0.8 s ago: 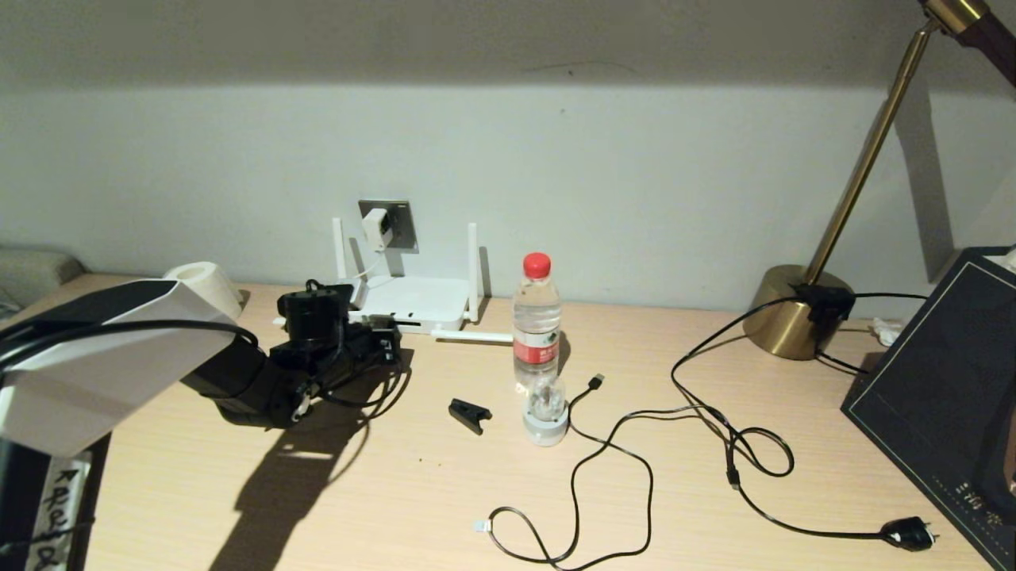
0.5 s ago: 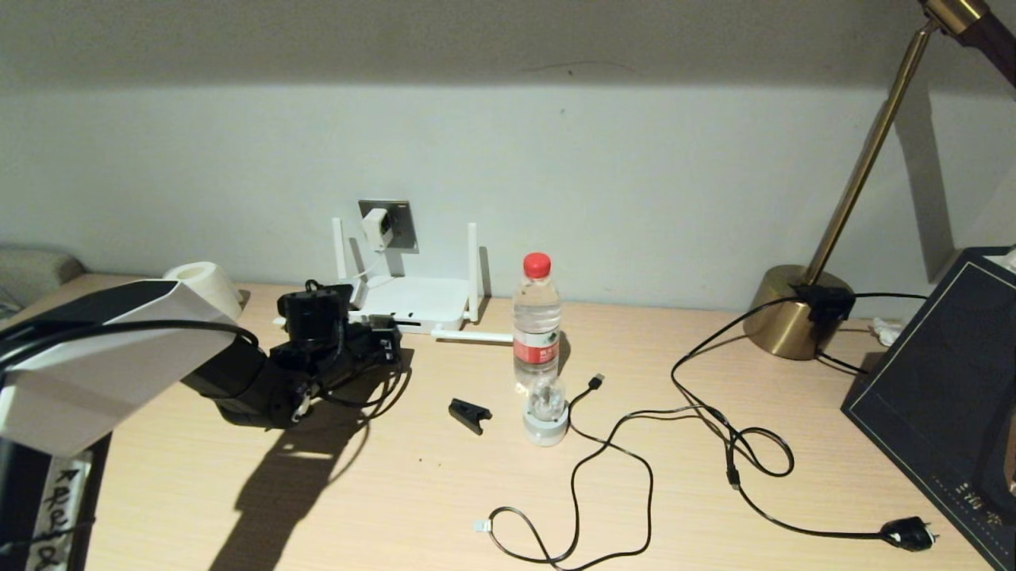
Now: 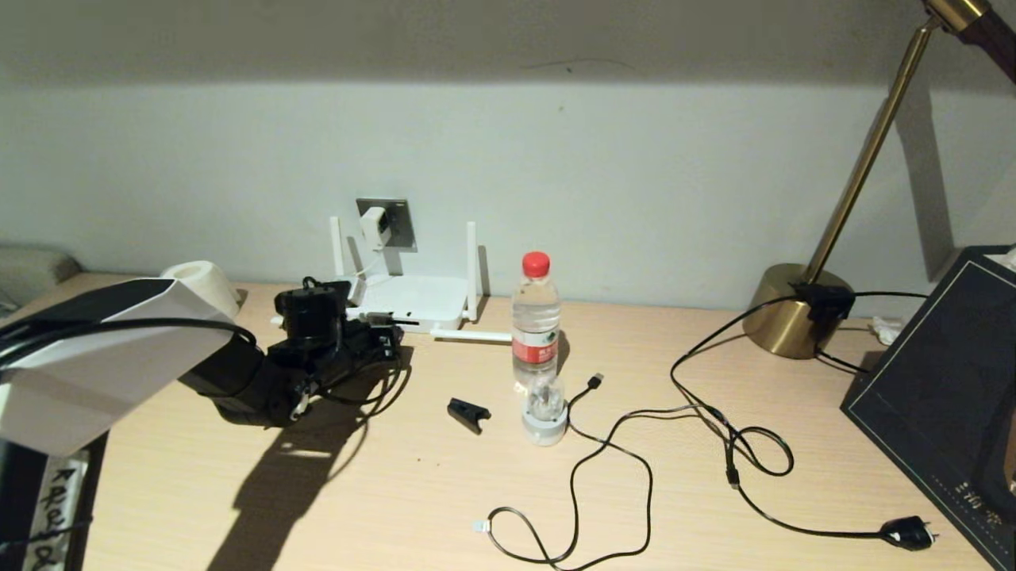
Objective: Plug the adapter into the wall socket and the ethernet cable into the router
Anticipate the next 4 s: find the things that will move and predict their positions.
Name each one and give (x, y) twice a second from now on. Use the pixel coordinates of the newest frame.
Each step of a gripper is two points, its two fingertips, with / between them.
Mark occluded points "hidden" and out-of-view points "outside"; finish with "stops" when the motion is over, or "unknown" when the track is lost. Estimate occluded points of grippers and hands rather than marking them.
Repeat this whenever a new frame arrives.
robot's left gripper: (391, 325)/(399, 325) (378, 322)/(410, 323) (360, 317)/(407, 319) (343, 266)/(394, 267) (255, 165)/(258, 165) (236, 530)/(238, 531) outside outside outside

